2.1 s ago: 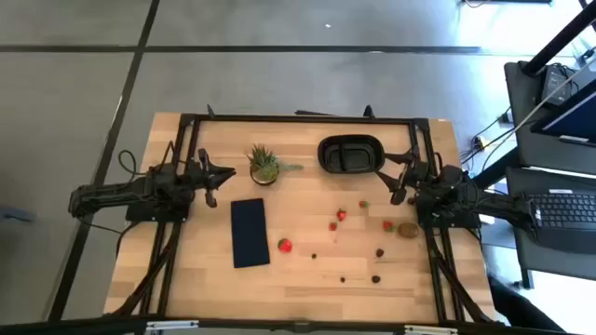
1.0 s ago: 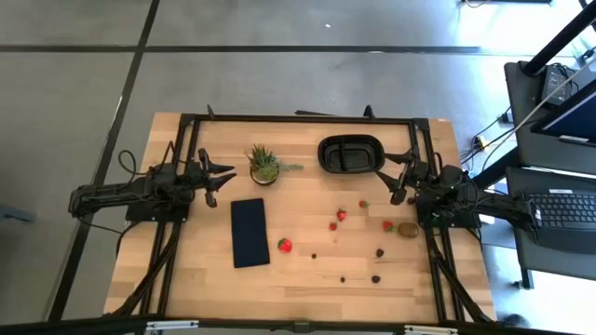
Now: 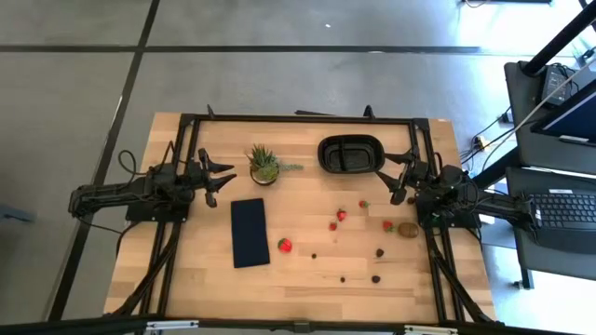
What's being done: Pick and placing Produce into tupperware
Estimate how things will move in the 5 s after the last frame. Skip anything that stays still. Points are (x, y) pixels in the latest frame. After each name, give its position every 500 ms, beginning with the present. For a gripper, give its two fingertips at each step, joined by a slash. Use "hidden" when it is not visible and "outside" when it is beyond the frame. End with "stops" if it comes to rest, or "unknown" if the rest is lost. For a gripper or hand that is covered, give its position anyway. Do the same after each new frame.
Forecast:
robot's left gripper: (235, 167)/(236, 174) (235, 168)/(236, 174) (235, 169)/(236, 173) (235, 169)/(236, 172) (235, 170)/(236, 172) (235, 171)/(235, 171) (235, 170)/(236, 172) (235, 169)/(236, 172) (234, 166)/(235, 171) (230, 156)/(233, 162) (228, 153)/(231, 158)
robot's right gripper: (375, 171)/(382, 154) (375, 171)/(382, 154) (375, 171)/(382, 154) (375, 171)/(382, 154) (375, 171)/(382, 154) (375, 171)/(382, 154) (375, 171)/(382, 154) (377, 169)/(382, 154) (378, 155)/(386, 145) (378, 154)/(394, 147) (388, 177)/(406, 171)

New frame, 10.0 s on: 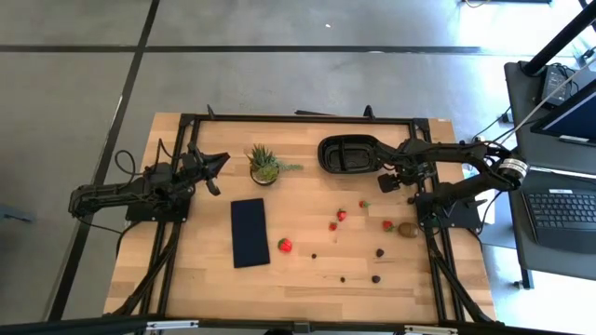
robot's right gripper: (397, 189)/(410, 184) (397, 188)/(408, 184) (397, 187)/(408, 184) (397, 187)/(408, 184) (396, 187)/(406, 184) (397, 186)/(404, 184) (397, 186)/(404, 184) (393, 179)/(399, 177) (373, 158)/(380, 155) (359, 155)/(364, 152) (355, 158)/(362, 154)

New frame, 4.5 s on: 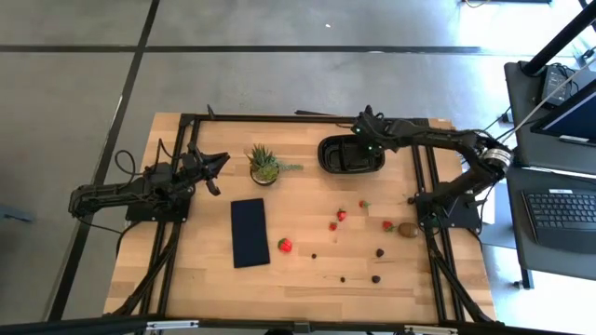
robot's right gripper: (359, 155)/(364, 152) (355, 158)/(362, 154) (356, 157)/(366, 152) (378, 172)/(387, 162) (397, 194)/(399, 181) (401, 204)/(403, 191) (401, 203)/(403, 190) (403, 205)/(407, 193) (409, 208)/(415, 196) (406, 210)/(412, 199) (404, 208)/(410, 196)

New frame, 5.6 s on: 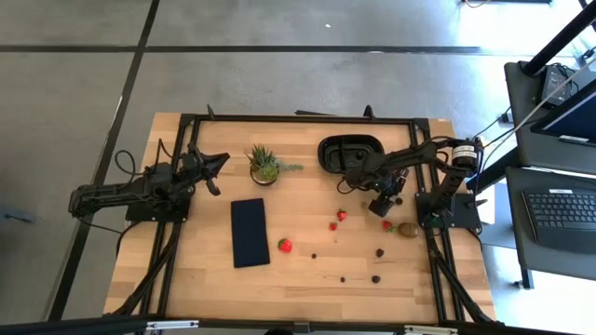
robot's right gripper: (394, 204)/(400, 193) (393, 206)/(399, 195) (391, 207)/(398, 196) (396, 208)/(401, 201) (396, 208)/(399, 202) (396, 207)/(399, 203) (396, 207)/(397, 206) (397, 206)/(397, 206) (387, 202)/(387, 202) (376, 181)/(376, 181) (368, 158)/(368, 158)

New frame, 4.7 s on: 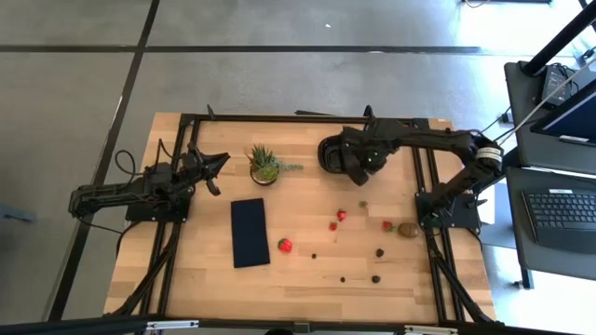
robot's right gripper: (370, 169)/(370, 169) (369, 156)/(370, 156) (365, 158)/(369, 155) (358, 161)/(367, 152) (353, 186)/(360, 173) (357, 209)/(362, 196) (360, 211)/(365, 198) (360, 211)/(365, 201) (361, 209)/(364, 203) (360, 208)/(362, 203) (343, 177)/(346, 172)

